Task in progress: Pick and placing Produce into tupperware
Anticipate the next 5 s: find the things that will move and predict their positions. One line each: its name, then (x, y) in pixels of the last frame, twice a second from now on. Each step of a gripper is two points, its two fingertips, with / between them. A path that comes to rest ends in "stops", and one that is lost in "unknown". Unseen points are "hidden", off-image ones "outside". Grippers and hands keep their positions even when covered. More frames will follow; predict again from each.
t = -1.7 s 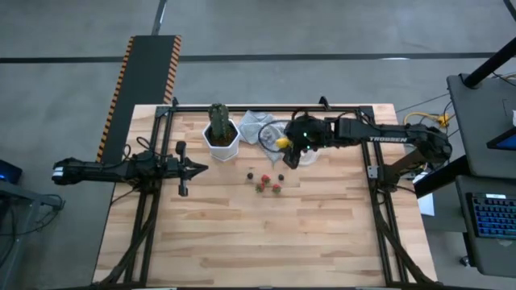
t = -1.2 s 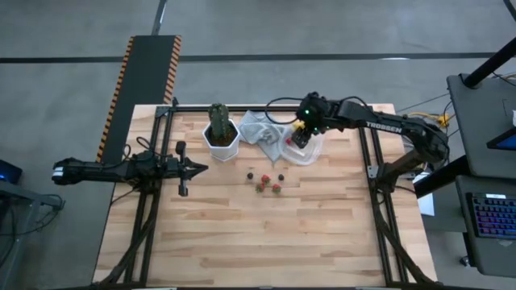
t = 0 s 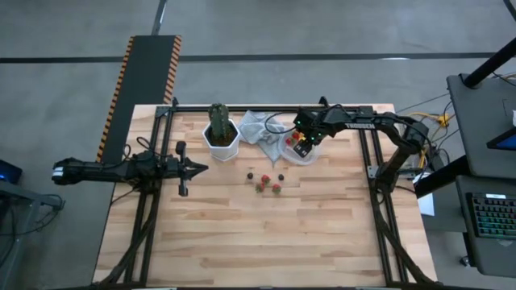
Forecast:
yellow fruit piece: (303, 139) (303, 140) (303, 140) (302, 140) (302, 142) (302, 145) (304, 149) (305, 154) stops
robot's right gripper: (303, 147)/(309, 141) (302, 147)/(308, 141) (302, 147)/(308, 141) (302, 148)/(308, 141) (301, 148)/(309, 139) (291, 133)/(298, 125) (295, 150)/(295, 135) (290, 188)/(287, 173) (281, 197)/(279, 184) (278, 196)/(277, 184) (277, 195)/(276, 183)

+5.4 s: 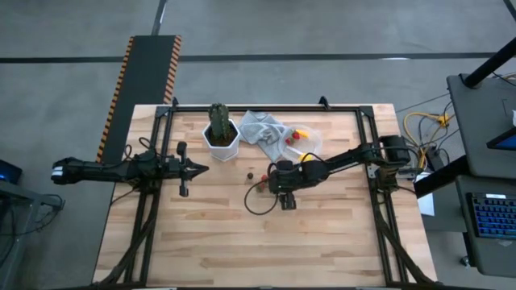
robot's right gripper: (277, 194)/(277, 182) (275, 194)/(275, 182) (275, 193)/(275, 183) (275, 191)/(275, 185) (276, 192)/(275, 187) (274, 193)/(274, 187) (273, 191)/(272, 185) (276, 179)/(276, 173) (284, 157)/(286, 152) (293, 138)/(295, 132) (293, 138)/(296, 133)

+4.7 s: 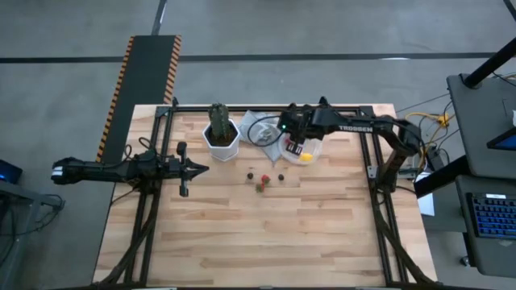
robot's right gripper: (296, 133)/(298, 128) (294, 141)/(296, 136) (294, 149)/(296, 144) (294, 150)/(296, 144) (292, 150)/(295, 142) (293, 146)/(296, 138) (282, 158)/(282, 148) (277, 176)/(276, 166) (278, 181)/(278, 172) stops

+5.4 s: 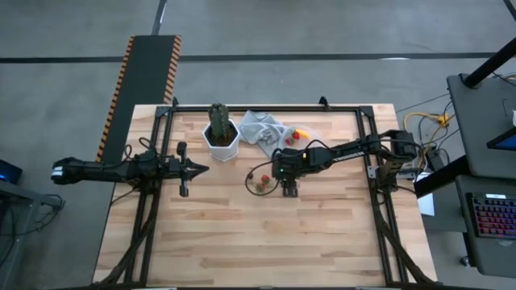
robot's right gripper: (281, 182)/(281, 173) (280, 181)/(280, 172) (281, 183)/(281, 175) (281, 183)/(281, 175) (281, 180)/(281, 177) (281, 167)/(281, 167) (280, 168)/(280, 168) (275, 175)/(275, 167) stops

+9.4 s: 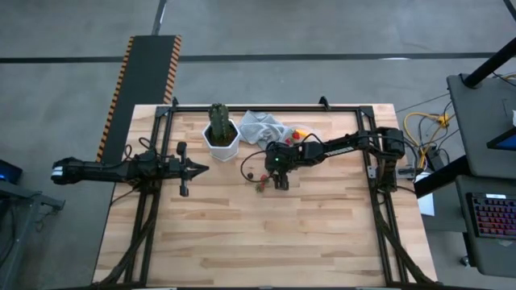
robot's right gripper: (270, 176)/(271, 166) (269, 177)/(270, 167) (269, 181)/(269, 171) (269, 179)/(269, 169) (270, 179)/(270, 169) (270, 176)/(270, 172) (271, 175)/(272, 171) (273, 164)/(273, 160) (287, 140)/(289, 136) (288, 150)/(289, 147) (288, 153)/(289, 149)

